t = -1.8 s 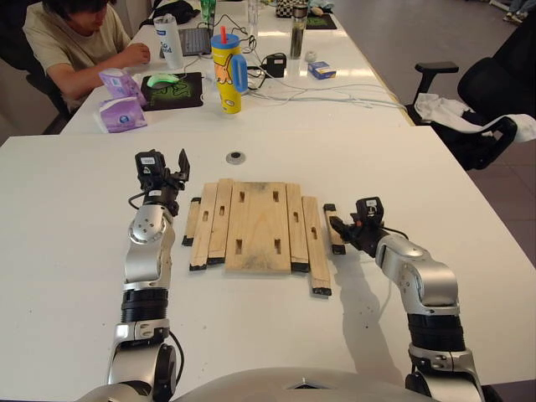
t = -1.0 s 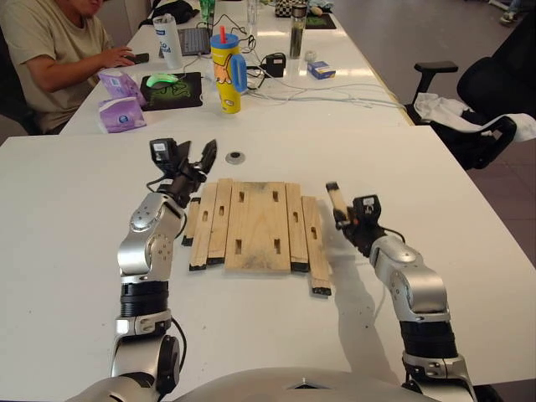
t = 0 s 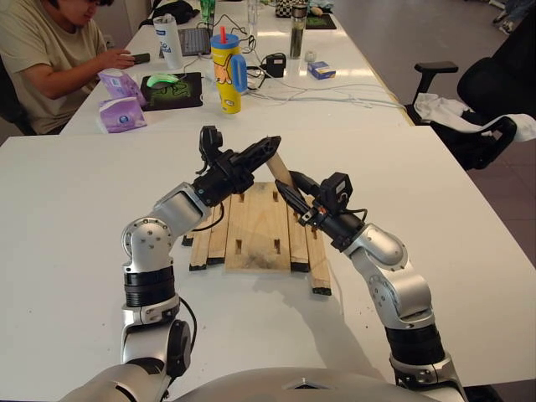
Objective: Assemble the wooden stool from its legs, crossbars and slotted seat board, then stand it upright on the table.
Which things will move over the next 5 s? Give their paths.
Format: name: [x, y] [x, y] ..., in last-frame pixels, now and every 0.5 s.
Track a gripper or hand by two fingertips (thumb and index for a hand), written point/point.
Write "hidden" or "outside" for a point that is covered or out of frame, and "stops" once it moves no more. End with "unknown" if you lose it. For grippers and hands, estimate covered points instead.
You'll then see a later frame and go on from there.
short wooden crossbar: [282, 174] [281, 173] [219, 164] [201, 190] [204, 190] [206, 190] [209, 190] [217, 191] stops
left gripper: [270, 137]/[281, 137] [267, 140]/[271, 144] [194, 134]/[202, 139] [178, 168]/[184, 173] [186, 166]/[192, 169] [193, 165]/[199, 166] [198, 168]/[204, 168] [211, 175]/[219, 176] [200, 172]/[216, 173] [182, 95]/[210, 94] [198, 140]/[221, 139]
right gripper: [276, 180]/[290, 172] [276, 182]/[291, 173] [300, 191]/[314, 185] [306, 185]/[320, 180] [301, 186]/[315, 181] [297, 187]/[311, 182] [297, 193]/[311, 188] [297, 194]/[310, 189] [295, 198]/[308, 193] [290, 201]/[304, 196] [286, 198]/[299, 192]
hand on the left: [127, 54]/[136, 59] [128, 54]/[137, 59] [126, 54]/[134, 59] [126, 56]/[133, 60] [126, 57]/[133, 62] [130, 57]/[137, 62] [146, 54]/[153, 60] [142, 54]/[147, 60] [144, 52]/[150, 58] [140, 52]/[146, 58] [137, 54]/[143, 61]

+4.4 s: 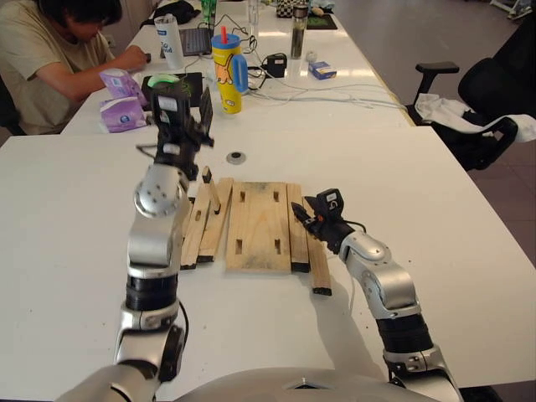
short wooden crossbar: [212, 190] [214, 192] [215, 192] [215, 193] [215, 193] [215, 193] [214, 193] [227, 172] [239, 150] [251, 129] [259, 136]
slotted wooden leg: [216, 219] [215, 219] [215, 220] [215, 220] [215, 220] [216, 219] [216, 219] [241, 200] [265, 182] [290, 163] [296, 171]
left gripper: [178, 86]/[208, 85] [194, 131]/[219, 130] [199, 138]/[223, 138] [201, 136]/[225, 136] [204, 134]/[227, 134] [204, 160]/[227, 160] [204, 186]/[228, 186] [217, 162]/[236, 162] [230, 137]/[244, 137] [243, 113]/[252, 113] [252, 119]/[260, 120]
right gripper: [291, 202]/[305, 197] [287, 198]/[300, 193] [285, 197]/[299, 191] [285, 197]/[298, 191] [284, 196]/[297, 190] [283, 199]/[297, 193] [283, 203]/[296, 197] [299, 177]/[302, 180] [315, 152]/[308, 164] [332, 126]/[313, 147] [324, 131]/[312, 143]

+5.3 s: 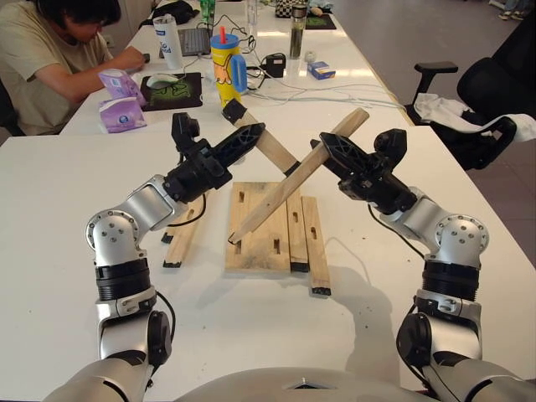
slotted wooden seat board: [258, 226] [258, 226] [258, 226] [257, 224] [258, 223] [259, 220] [254, 218] [249, 218] [246, 218] [248, 218] [251, 217]
short wooden crossbar: [263, 140] [281, 157] [278, 178] [262, 201] [251, 218] [257, 211] [248, 208] [241, 207] [237, 207] [239, 207] [245, 205]
slotted wooden leg: [299, 175] [318, 185] [318, 194] [305, 202] [295, 209] [298, 206] [291, 203] [283, 202] [279, 202] [281, 202] [286, 201]
slotted wooden leg: [316, 245] [316, 245] [316, 245] [316, 245] [316, 245] [316, 246] [314, 246] [313, 246] [315, 246] [326, 246] [333, 245]
black smartphone: [132, 59] [132, 59] [133, 61] [134, 64] [136, 67] [138, 72] [132, 73] [132, 73] [132, 73] [135, 73] [142, 73]
left gripper: [257, 123]/[265, 125] [225, 169]/[237, 175] [221, 203]/[233, 216] [236, 229]/[243, 250] [248, 248]/[254, 276] [249, 243]/[260, 268] [243, 239]/[255, 263] [237, 239]/[251, 262] [234, 239]/[248, 260] [236, 239]/[251, 260] [243, 239]/[257, 258]
right gripper: [320, 133]/[311, 141] [332, 150]/[327, 154] [323, 171]/[321, 167] [301, 195]/[300, 180] [285, 217]/[284, 193] [294, 223]/[298, 198] [313, 211]/[329, 197] [294, 228]/[314, 220] [282, 242]/[303, 236] [286, 245]/[306, 239] [295, 233]/[312, 228]
hand on the left: [139, 54]/[145, 59] [139, 54]/[145, 59] [139, 55]/[145, 61] [140, 57]/[145, 64] [141, 61]/[147, 67] [145, 66]/[150, 71] [140, 64]/[146, 69] [142, 65]/[149, 70] [144, 66]/[151, 71] [146, 54]/[153, 58] [138, 36]/[146, 40]

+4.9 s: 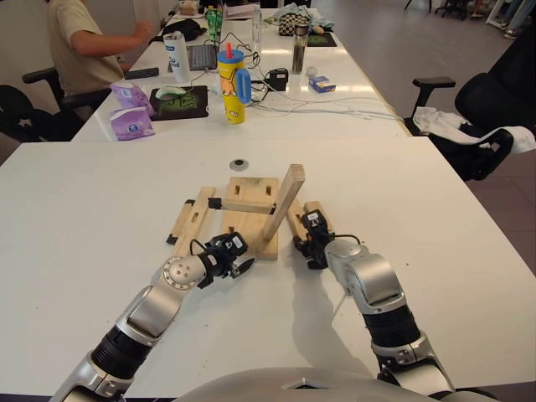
slotted wooden seat board: [250, 218] [255, 214] [254, 213] [254, 213] [254, 213] [254, 213] [254, 213] [255, 209] [257, 205] [259, 205] [261, 204]
short wooden crossbar: [242, 206] [255, 203] [252, 204] [252, 204] [252, 204] [252, 204] [252, 204] [258, 199] [265, 194] stops
slotted wooden leg: [284, 202] [296, 195] [296, 194] [296, 194] [296, 194] [296, 194] [296, 194] [300, 188] [304, 182] stops
slotted wooden leg: [301, 228] [302, 202] [343, 84] [287, 155] [267, 215] [268, 231] [202, 217] [178, 202] [175, 191] [197, 193] [214, 193]
black smartphone: [142, 73] [142, 73] [133, 60] stops
left gripper: [240, 239]/[255, 259] [251, 238]/[265, 256] [250, 247]/[265, 270] [245, 206]/[252, 228] [239, 179]/[238, 192] [233, 194]/[236, 198] [174, 192]/[180, 196] [155, 182]/[160, 186] [154, 173]/[160, 179] [179, 174]/[188, 185] [200, 174]/[210, 190]
right gripper: [294, 238]/[312, 233] [297, 212]/[314, 209] [333, 109]/[357, 108] [305, 188]/[317, 176] [294, 246]/[299, 227] [294, 260]/[297, 240] [271, 258]/[277, 243] [264, 249]/[275, 236] [262, 240]/[277, 228] [256, 240]/[271, 225] [253, 241]/[268, 224]
hand on the left: [146, 25]/[154, 28] [109, 80]/[116, 86] [92, 78]/[100, 83] [82, 84]/[88, 92] [56, 90]/[62, 101] [56, 96]/[62, 105] [77, 97]/[81, 105] outside outside outside [70, 101]/[70, 109]
hand on the right: outside [126, 68]/[132, 69] [113, 60]/[120, 60] [112, 58]/[120, 58] [107, 66]/[114, 66] outside [114, 55]/[121, 55] outside outside outside outside

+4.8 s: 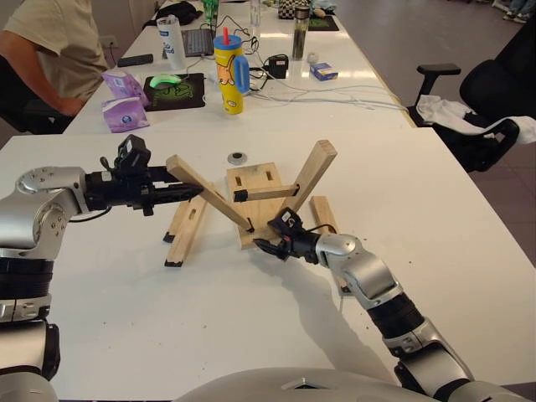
slotted wooden seat board: [260, 204] [262, 204] [263, 205] [268, 203] [272, 201] stops
short wooden crossbar: [266, 193] [268, 193] [270, 193] [275, 190] [278, 187] [277, 186] stops
slotted wooden leg: [307, 182] [309, 182] [311, 182] [315, 179] stops
slotted wooden leg: [209, 193] [220, 192] [229, 193] [236, 192] [240, 189] [239, 186] [234, 182] stops
left gripper: [194, 174]/[204, 189] [209, 173]/[219, 191] [222, 174]/[232, 194] [231, 173]/[241, 192] [235, 171]/[246, 189] [235, 172]/[244, 191] [232, 174]/[241, 196] [235, 133]/[251, 148] [239, 90]/[261, 99] outside [210, 90]/[241, 99]
right gripper: [253, 240]/[268, 224] [253, 242]/[268, 225] [254, 244]/[268, 225] [253, 196]/[264, 183] [250, 166]/[260, 158] [252, 185]/[261, 179] [258, 214]/[267, 208] [258, 219]/[267, 214] [258, 217]/[267, 212] [261, 215]/[270, 210] [263, 217]/[271, 212]
hand on the left: [83, 101]/[81, 110] [50, 100]/[52, 108] [35, 100]/[39, 108] [44, 100]/[49, 109] [64, 102]/[68, 111] outside outside outside [49, 102]/[53, 111] [34, 101]/[39, 109] [51, 102]/[55, 111]
hand on the right: outside outside [78, 61]/[86, 65] [92, 67]/[100, 72] [112, 66]/[119, 69] outside outside outside [101, 69]/[109, 72] outside [98, 73]/[106, 78]

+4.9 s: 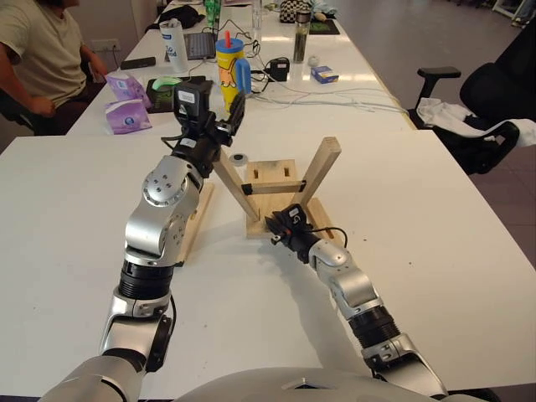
slotted wooden seat board: [274, 199] [273, 197] [272, 195] [272, 194] [271, 194] [266, 196] [248, 214] [237, 251] [245, 257] [261, 233] [262, 222]
short wooden crossbar: [274, 188] [272, 186] [269, 185] [271, 183] [270, 182] [260, 185] [212, 195] [191, 201] [211, 190] [251, 164] [255, 154]
slotted wooden leg: [315, 176] [313, 176] [311, 177] [311, 176] [310, 176] [299, 179] [235, 208] [165, 217] [176, 199] [218, 163] [222, 151]
slotted wooden leg: [234, 183] [232, 180] [230, 176] [231, 175] [231, 174] [221, 175] [188, 168] [210, 171] [241, 169] [283, 154] [287, 145]
slotted wooden leg: [188, 224] [188, 224] [188, 224] [188, 224] [188, 224] [188, 224] [180, 223] [176, 221] stops
short wooden crossbar: hidden hidden hidden hidden [177, 219] [176, 219] [167, 217] [152, 211] stops
left gripper: [213, 82]/[244, 91] [198, 124]/[228, 129] [182, 166]/[212, 167] [173, 164]/[191, 162] [169, 159]/[176, 157] [182, 191]/[188, 190] [178, 232]/[181, 240] [189, 262]/[192, 272] [198, 247]/[203, 256] [217, 209]/[224, 217] [173, 173]/[190, 181]
right gripper: [265, 217]/[273, 212] [256, 215]/[264, 210] [247, 214]/[255, 208] [320, 185]/[327, 180] [380, 162]/[385, 158] [311, 190]/[315, 187] [250, 216]/[255, 213] [254, 222]/[258, 219] [261, 236]/[265, 232] [264, 235]/[267, 231] [269, 214]/[274, 209]
hand on the left: [51, 102]/[55, 111] outside outside outside outside [43, 103]/[47, 113] [37, 104]/[42, 113] [57, 100]/[60, 109] [78, 100]/[80, 109] outside [87, 96]/[91, 102]
hand on the right: [96, 75]/[104, 80] [106, 66]/[113, 69] [115, 56]/[122, 58] [116, 55]/[122, 56] [110, 59]/[117, 60] [92, 70]/[100, 76] [83, 74]/[92, 80] [96, 70]/[104, 75] [108, 67]/[115, 70] [116, 65]/[123, 69] outside

